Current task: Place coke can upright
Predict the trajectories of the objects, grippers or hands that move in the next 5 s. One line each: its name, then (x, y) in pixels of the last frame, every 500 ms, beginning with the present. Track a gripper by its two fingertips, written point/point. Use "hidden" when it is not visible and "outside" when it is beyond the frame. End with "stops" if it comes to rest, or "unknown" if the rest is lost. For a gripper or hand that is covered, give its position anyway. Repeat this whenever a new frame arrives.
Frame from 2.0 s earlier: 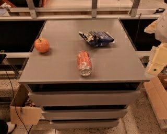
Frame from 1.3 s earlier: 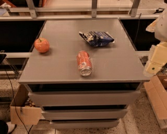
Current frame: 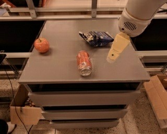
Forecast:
robot gripper: (110, 61)/(120, 27) (104, 57)/(118, 26) (93, 54)/(115, 27) (77, 57)/(111, 37) (66, 63)/(103, 48) (65, 62)/(104, 49) (65, 60)/(105, 51) (62, 62)/(102, 53) (58, 63)/(98, 55) (56, 64)/(94, 56) (57, 65)/(93, 57)

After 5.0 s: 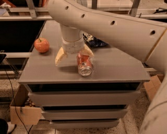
red coke can: (84, 63) (83, 64) (80, 66) (77, 68) (79, 67) (82, 65) (82, 62) (85, 57) (87, 54) (87, 50) (88, 47)
robot gripper: (57, 65)/(93, 57) (63, 66)/(92, 59) (68, 65)/(88, 59) (72, 63)/(84, 58) (75, 59)/(82, 56) (78, 56)/(83, 54) (78, 52)/(83, 50) (80, 46)/(85, 45) (82, 42)/(87, 41) (83, 37)/(88, 36) (84, 33)/(89, 32)

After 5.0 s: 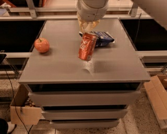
red coke can: (88, 47) (84, 47) (82, 48) (81, 50) (79, 50) (79, 50) (80, 49) (78, 49) (76, 49) (74, 49) (72, 49)
robot gripper: (84, 33)/(89, 32) (79, 34)/(84, 33) (76, 35)/(82, 34) (75, 38)/(81, 36) (75, 38)/(81, 36) (75, 38)/(81, 36) (75, 38)/(80, 36) (73, 38)/(79, 35) (72, 38)/(78, 34) (71, 38)/(76, 34) (68, 39)/(74, 35)

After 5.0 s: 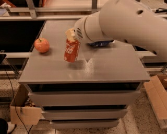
red coke can: (72, 49) (71, 50) (70, 50) (69, 51) (69, 53) (69, 55) (69, 55) (69, 55) (69, 55) (69, 55) hidden
robot gripper: (68, 39)/(74, 35) (67, 38)/(73, 35) (65, 38)/(71, 34) (63, 38)/(69, 35) (63, 40)/(69, 37) (63, 42)/(69, 39) (62, 43)/(68, 40) (62, 43)/(68, 40) (63, 43)/(68, 40) (63, 43)/(68, 40) (57, 50)/(75, 36)

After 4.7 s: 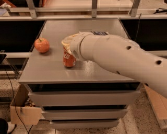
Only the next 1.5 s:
robot gripper: (63, 43)/(68, 40) (54, 53)/(78, 34) (49, 59)/(85, 30) (48, 60)/(85, 31)

